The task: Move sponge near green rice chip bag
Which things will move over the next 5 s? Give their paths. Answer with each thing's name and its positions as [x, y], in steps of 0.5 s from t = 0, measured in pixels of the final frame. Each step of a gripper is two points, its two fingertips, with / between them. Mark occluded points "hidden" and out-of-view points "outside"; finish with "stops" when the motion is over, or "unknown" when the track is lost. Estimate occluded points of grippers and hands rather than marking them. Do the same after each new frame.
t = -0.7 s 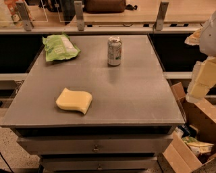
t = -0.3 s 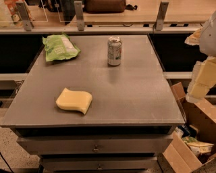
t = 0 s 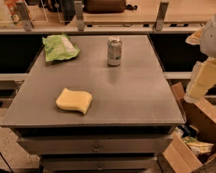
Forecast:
robot gripper with yellow fingers: [189, 100]/[187, 41] [162, 108]/[160, 51] [133, 117]/[132, 62] [117, 120]/[120, 63] [106, 123]/[112, 66] [95, 126]/[102, 70] [79, 128]/[90, 74] [72, 125]/[84, 76] [70, 123]/[81, 80] [70, 118]/[79, 86] [70, 115]/[77, 90]

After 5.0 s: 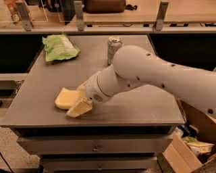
yellow sponge: [73, 100] [72, 101] [63, 95] [52, 85] [50, 76] [51, 70] [53, 64] [56, 60] [58, 57] [60, 55] [62, 57]
robot gripper with yellow fingers: [70, 115]/[77, 90] [71, 112]/[75, 91] [63, 105]/[67, 85] [51, 95]/[55, 75] [49, 86]/[53, 68] [50, 78]/[54, 62] [51, 72]/[56, 57] [54, 67]/[58, 53] [56, 65]/[60, 51] [58, 64]/[62, 50] [57, 65]/[63, 48]

